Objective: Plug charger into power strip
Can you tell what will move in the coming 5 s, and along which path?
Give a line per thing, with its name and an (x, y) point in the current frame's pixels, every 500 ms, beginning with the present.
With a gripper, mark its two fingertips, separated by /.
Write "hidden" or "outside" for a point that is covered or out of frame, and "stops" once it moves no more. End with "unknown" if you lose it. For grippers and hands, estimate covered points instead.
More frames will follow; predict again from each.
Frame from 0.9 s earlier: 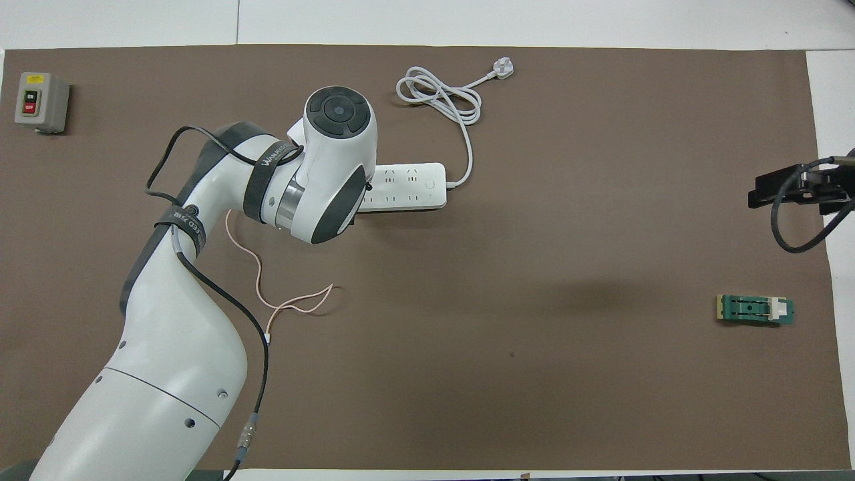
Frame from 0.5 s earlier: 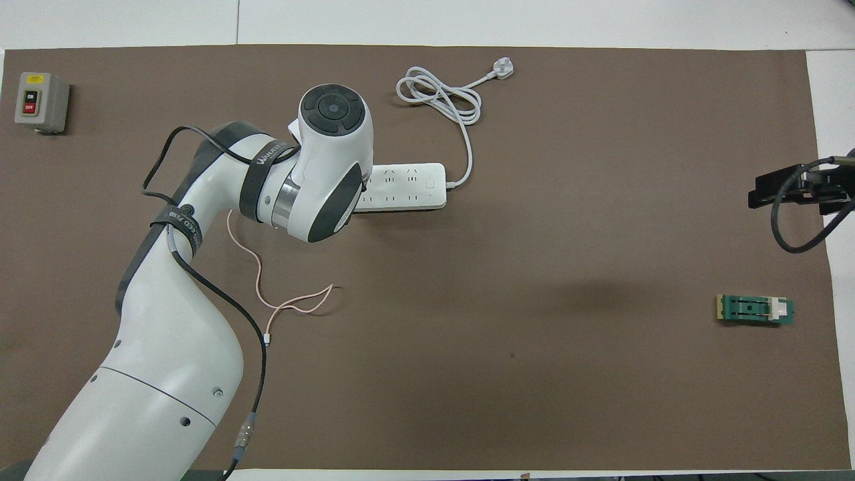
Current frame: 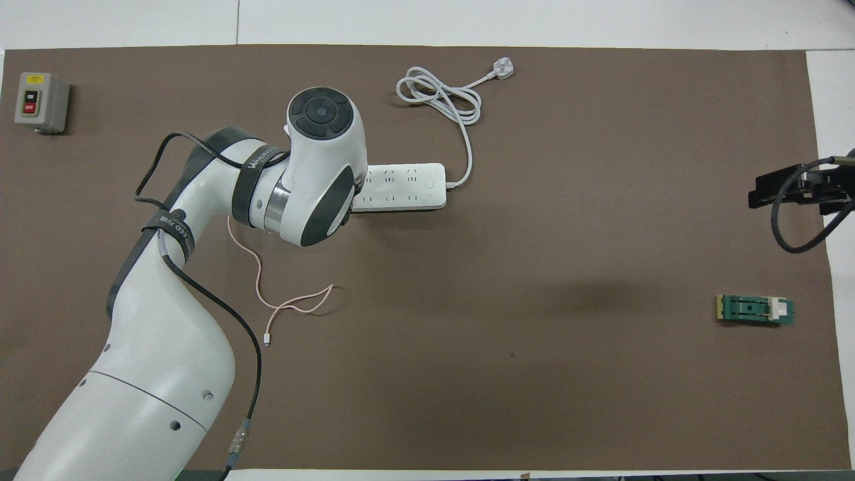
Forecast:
robot's left gripper: (347, 191)/(345, 207) (347, 192)/(346, 207) (347, 192)/(346, 208) (347, 192)/(346, 208) (329, 183)/(326, 225) (303, 169)/(297, 219) (217, 140)/(198, 197) (99, 156)/(51, 209) (45, 207)/outside (28, 227)/outside (45, 228)/outside

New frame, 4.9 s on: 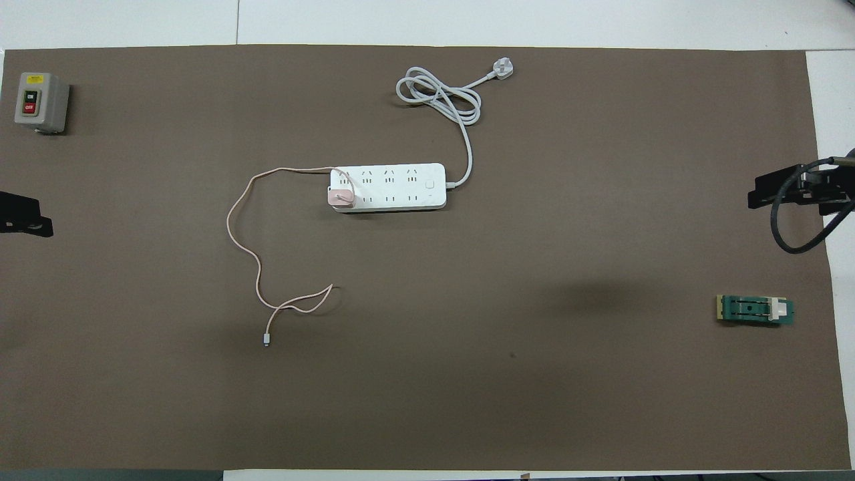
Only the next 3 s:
robot's left gripper: (41, 227)/outside (62, 229)/outside (71, 235)/outside (78, 236)/(3, 239) (78, 236)/(3, 239) (76, 236)/(1, 239) (67, 239)/outside
robot's right gripper: (821, 206)/(754, 200) (822, 206)/(755, 200) (823, 206)/(755, 200) (842, 203)/(772, 196) stops

